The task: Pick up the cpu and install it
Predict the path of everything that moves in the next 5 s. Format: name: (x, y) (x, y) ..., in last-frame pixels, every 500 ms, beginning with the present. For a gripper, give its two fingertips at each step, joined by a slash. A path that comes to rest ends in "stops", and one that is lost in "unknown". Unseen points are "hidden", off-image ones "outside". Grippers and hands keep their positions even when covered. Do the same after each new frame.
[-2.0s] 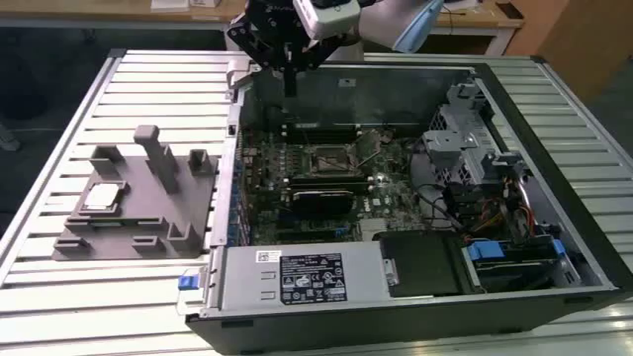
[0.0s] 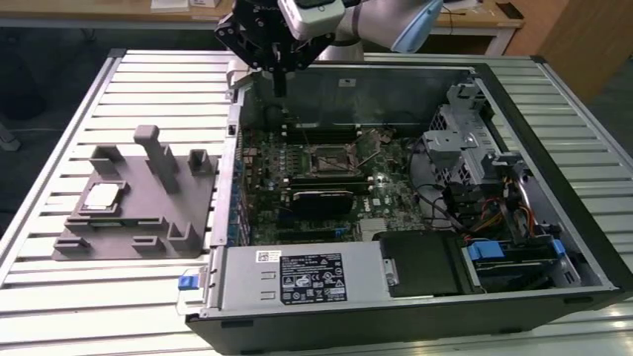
gripper: (284, 99)/(284, 99) (276, 100)/(276, 100) (272, 100)/(271, 100) (267, 100)/(267, 100) (264, 100)/(264, 100) (262, 100)/(261, 100) (259, 100)/(258, 100) (255, 100)/(255, 100) (253, 100)/(252, 100) (250, 100)/(249, 100) (247, 100)/(247, 100)

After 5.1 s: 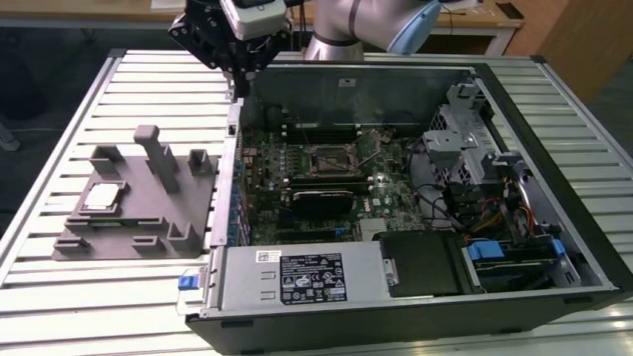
gripper: (247, 100)/(247, 100) (245, 100)/(245, 100) (244, 100)/(243, 100) (242, 100)/(242, 100) (240, 100)/(239, 100) (237, 100)/(236, 100) (233, 100)/(232, 100) (228, 100)/(228, 100) (225, 100)/(224, 100) (221, 101)/(221, 101) (218, 101)/(218, 101)

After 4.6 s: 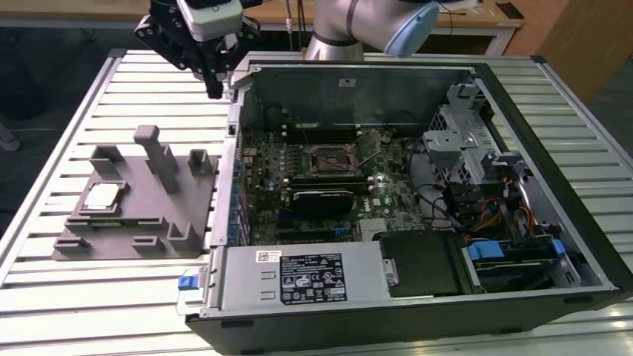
gripper: (220, 101)/(220, 101) (217, 101)/(217, 101) (215, 101)/(214, 101) (212, 101)/(212, 101) (208, 101)/(208, 101) (204, 102)/(203, 102) (199, 103)/(198, 103) (193, 104)/(193, 104) (188, 105)/(187, 105) (182, 105)/(182, 105) (177, 106)/(177, 106)

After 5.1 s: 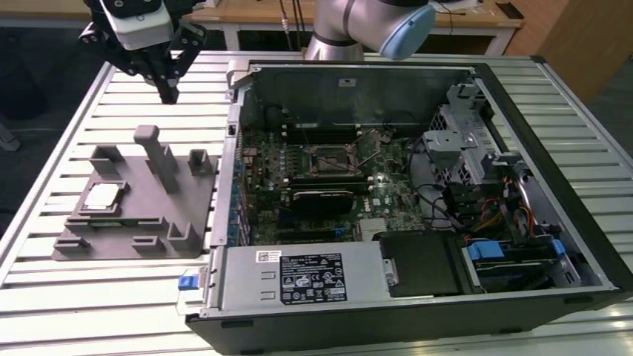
gripper: (176, 106)/(176, 106) (171, 106)/(171, 106) (166, 107)/(166, 107) (161, 108)/(160, 108) (156, 110)/(155, 110) (150, 112)/(150, 112) (145, 114)/(144, 114) (139, 116)/(139, 116) (134, 118)/(133, 118) (128, 120)/(127, 120) (122, 122)/(122, 122)

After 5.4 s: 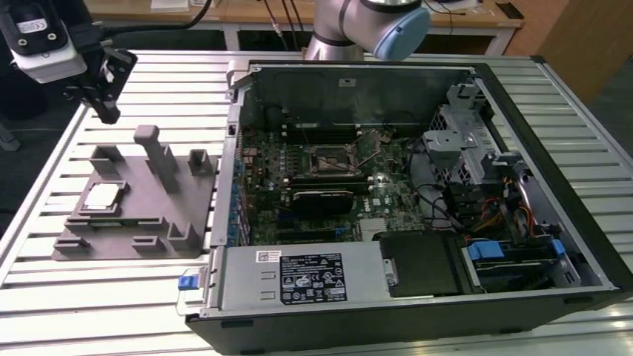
gripper: (118, 125)/(117, 125) (113, 128)/(113, 128) (110, 132)/(110, 132) (109, 137)/(108, 137) (107, 141)/(106, 141) (105, 144)/(104, 144) (104, 148)/(103, 148) (103, 150)/(103, 150) stops

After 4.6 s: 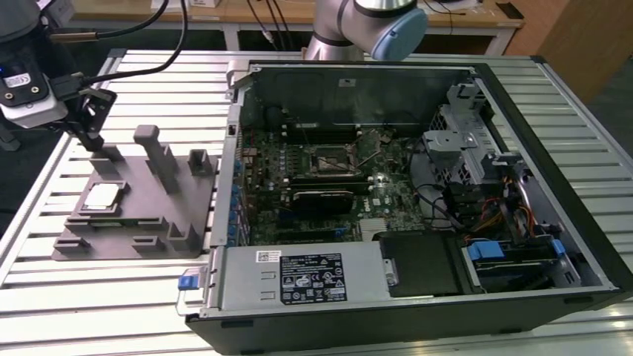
gripper: (102, 151)/(101, 151) (100, 153)/(100, 153) (100, 154)/(99, 154) (99, 156)/(98, 156) (98, 158)/(98, 158) (98, 159)/(97, 159) (98, 161)/(98, 161) (98, 163)/(98, 163) (98, 164)/(98, 164) stops

